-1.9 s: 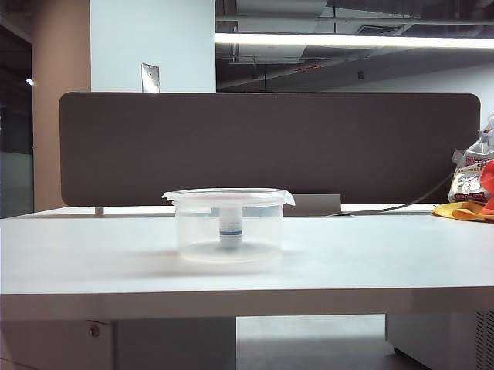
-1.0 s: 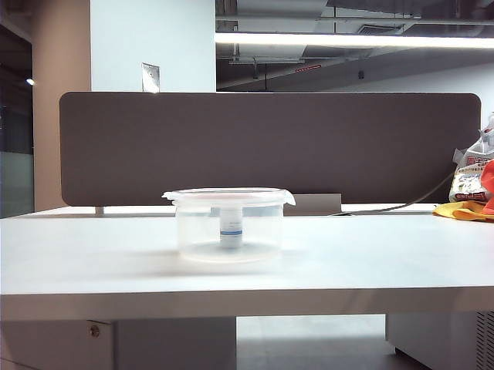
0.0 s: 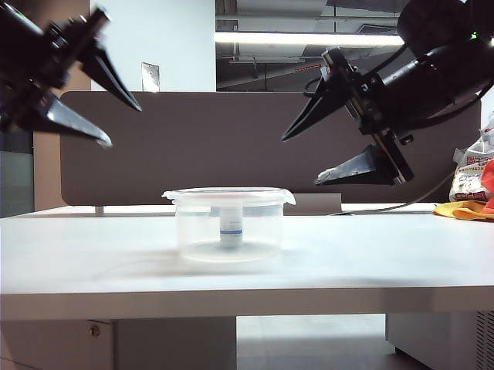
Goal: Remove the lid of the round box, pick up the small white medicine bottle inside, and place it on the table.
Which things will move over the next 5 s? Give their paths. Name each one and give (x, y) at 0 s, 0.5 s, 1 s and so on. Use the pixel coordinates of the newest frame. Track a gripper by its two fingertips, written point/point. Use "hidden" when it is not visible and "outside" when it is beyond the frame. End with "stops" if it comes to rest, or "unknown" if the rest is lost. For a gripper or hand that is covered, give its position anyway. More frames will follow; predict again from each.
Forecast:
translucent round lid: (229, 196) (229, 196) (229, 196) (229, 195) (229, 185) (228, 166) (261, 139) (345, 165) (408, 198) (436, 233) (436, 233)
robot's left gripper: (107, 134)/(131, 111) (144, 198)/(170, 173) (158, 193)/(177, 172) (164, 203)/(182, 182) (176, 194)/(184, 185) (189, 166)/(193, 161) (192, 131)/(196, 125) (194, 114)/(197, 107) (206, 105)/(209, 97) (201, 36)/(203, 28) outside
robot's right gripper: (283, 138)/(314, 183) (283, 140)/(310, 178) (261, 163)/(285, 198) (263, 174)/(284, 204) (261, 180)/(266, 189) (248, 146)/(250, 151) (260, 92)/(261, 96) (323, 99)/(324, 102) (366, 126)/(379, 145) (346, 83)/(347, 86) outside

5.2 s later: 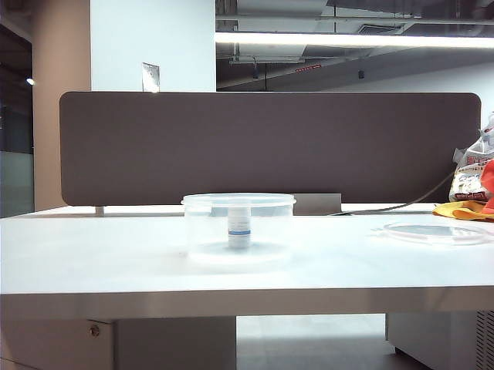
small white medicine bottle: (239, 227) (239, 227) (239, 227) (239, 227) (239, 227) (239, 227) (239, 227) (239, 226) (240, 222) (239, 199) (228, 153)
robot's left gripper: outside outside (189, 75)/(190, 74) (218, 113)/(222, 112) (220, 182)/(243, 173) (216, 166)/(247, 159) (217, 200)/(248, 196) (229, 210)/(261, 209) (231, 212)/(250, 213) (227, 200)/(246, 201) (227, 131)/(245, 130)
robot's right gripper: outside (282, 44)/(284, 45) outside outside outside outside outside outside outside stops

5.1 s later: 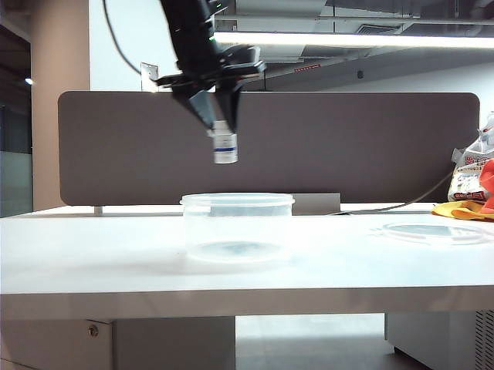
small white medicine bottle: (225, 142) (183, 171) (167, 201) (172, 221) stops
robot's left gripper: (214, 132)/(232, 132) (157, 148)/(175, 148) (155, 202)/(174, 202) (156, 216)/(183, 216) (147, 198)/(187, 199) (117, 32)/(161, 27) outside outside/(27, 116) outside/(27, 164) outside outside

